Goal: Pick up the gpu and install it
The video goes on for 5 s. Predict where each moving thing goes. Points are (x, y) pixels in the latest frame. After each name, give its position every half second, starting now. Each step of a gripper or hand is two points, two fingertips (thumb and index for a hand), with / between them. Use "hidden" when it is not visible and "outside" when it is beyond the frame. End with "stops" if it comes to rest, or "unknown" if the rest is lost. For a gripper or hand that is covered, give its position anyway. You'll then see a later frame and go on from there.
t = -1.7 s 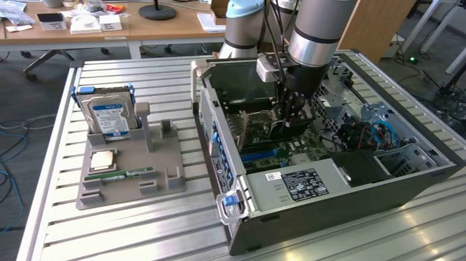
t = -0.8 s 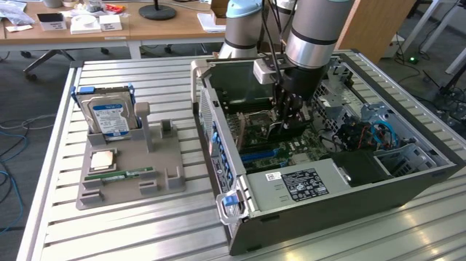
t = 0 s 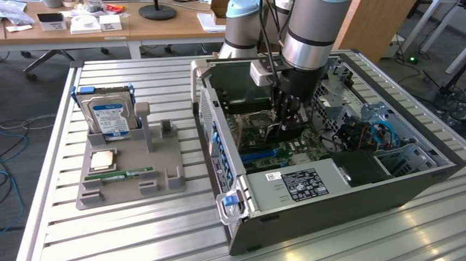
graphics card with black heatsink: (272, 130) (271, 132) (269, 133) (268, 135) (266, 136) stops
gripper: (278, 128)/(281, 133) (277, 129)/(280, 135) (276, 130)/(279, 135) (274, 131)/(277, 136) (273, 133)/(276, 139) stops

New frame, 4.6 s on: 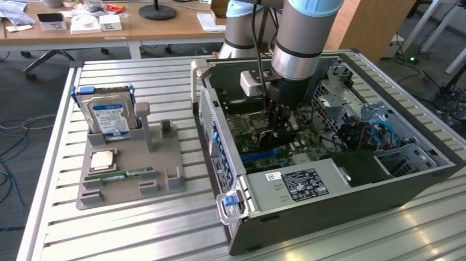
human hand: outside outside outside outside outside (440, 33)/(444, 38) (408, 37)/(412, 41) outside outside outside outside

